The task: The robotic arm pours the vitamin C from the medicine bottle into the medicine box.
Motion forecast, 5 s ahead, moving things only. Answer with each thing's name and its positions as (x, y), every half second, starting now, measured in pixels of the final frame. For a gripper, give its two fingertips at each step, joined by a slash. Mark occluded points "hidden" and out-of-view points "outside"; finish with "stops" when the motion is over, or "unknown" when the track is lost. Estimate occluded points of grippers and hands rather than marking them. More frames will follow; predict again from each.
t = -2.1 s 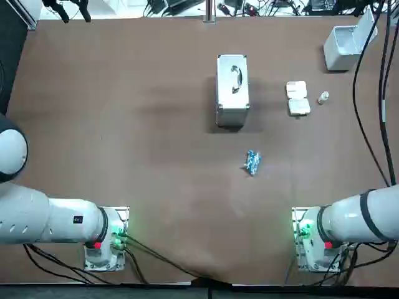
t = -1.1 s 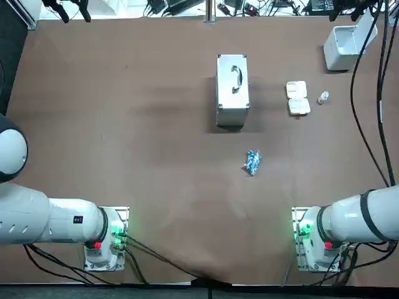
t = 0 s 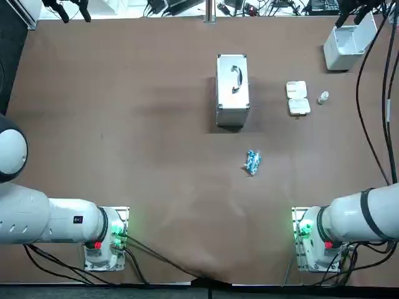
right gripper: (337, 26)/(357, 24) (340, 31)/(355, 26) (341, 40)/(352, 31) (340, 49)/(348, 37) (340, 57)/(344, 42) (337, 70)/(340, 55) (335, 82)/(336, 66) (332, 89)/(334, 73) (329, 95)/(331, 79) (327, 98)/(329, 82) (324, 102)/(326, 86)

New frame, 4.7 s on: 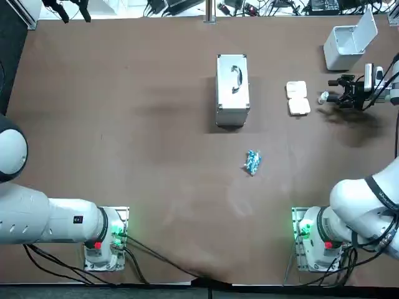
small white medicine bottle: (323, 98) (323, 98) (323, 98) (323, 98) (323, 98) (323, 98) (323, 97) (323, 96) (322, 93) (326, 84) (328, 76)
right gripper: (326, 99)/(329, 83) (322, 103)/(325, 87) (321, 103)/(324, 88) (320, 104)/(323, 88) (320, 104)/(322, 89) (320, 103)/(322, 89) (319, 102)/(321, 89) (318, 100)/(320, 90) (317, 97)/(319, 87) (321, 88)/(323, 79) (323, 81)/(325, 70)

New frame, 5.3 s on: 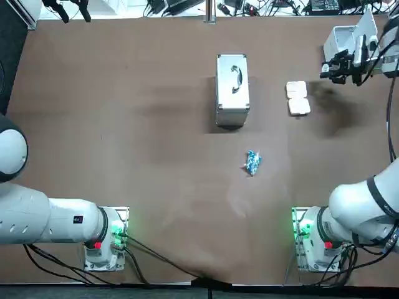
small white medicine bottle: (325, 70) (318, 72) (317, 75) (315, 74) (312, 75) (309, 78) (304, 79) (300, 80) (295, 82) (293, 84) (291, 87)
right gripper: (320, 76)/(322, 65) (314, 78)/(315, 67) (313, 82)/(314, 72) (313, 81)/(313, 71) (311, 82)/(310, 71) (308, 85)/(307, 74) (305, 86)/(303, 75) (301, 87)/(298, 76) (297, 87)/(293, 77) (295, 89)/(291, 80) (294, 92)/(289, 82)

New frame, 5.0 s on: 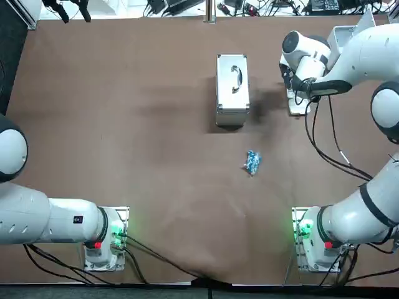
small white medicine bottle: (291, 87) (290, 89) (290, 89) (291, 86) (297, 79) (312, 76) (311, 74) (313, 73) (316, 76) (318, 84) (320, 92)
right gripper: (294, 92)/(289, 82) (293, 94)/(287, 85) (293, 94)/(287, 85) (294, 91)/(288, 81) (299, 85)/(295, 75) (313, 83)/(310, 72) (312, 82)/(310, 70) (311, 81)/(310, 69) (313, 83)/(313, 72) (314, 89)/(315, 78) (316, 97)/(317, 86)

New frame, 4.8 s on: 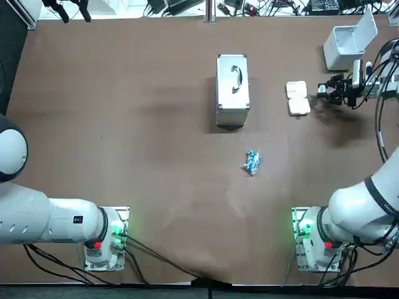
small white medicine bottle: (321, 91) (318, 93) stops
right gripper: (317, 96)/(318, 85) (314, 98)/(315, 88) (312, 100)/(314, 90) (312, 102)/(313, 91) (314, 102)/(316, 90) (317, 99)/(320, 87) (320, 102)/(323, 91) (329, 92)/(332, 79) (333, 84)/(336, 72) (330, 76)/(334, 65) (329, 70)/(334, 61)

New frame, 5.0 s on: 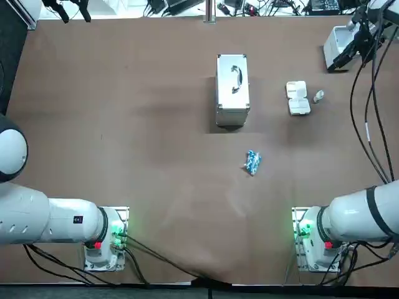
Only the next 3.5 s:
right gripper: (329, 70)/(334, 61) (326, 66)/(333, 58) (329, 54)/(340, 48) (333, 42)/(347, 38) (338, 35)/(353, 32) (342, 27)/(358, 27) (346, 19)/(364, 20) (348, 15)/(366, 15)

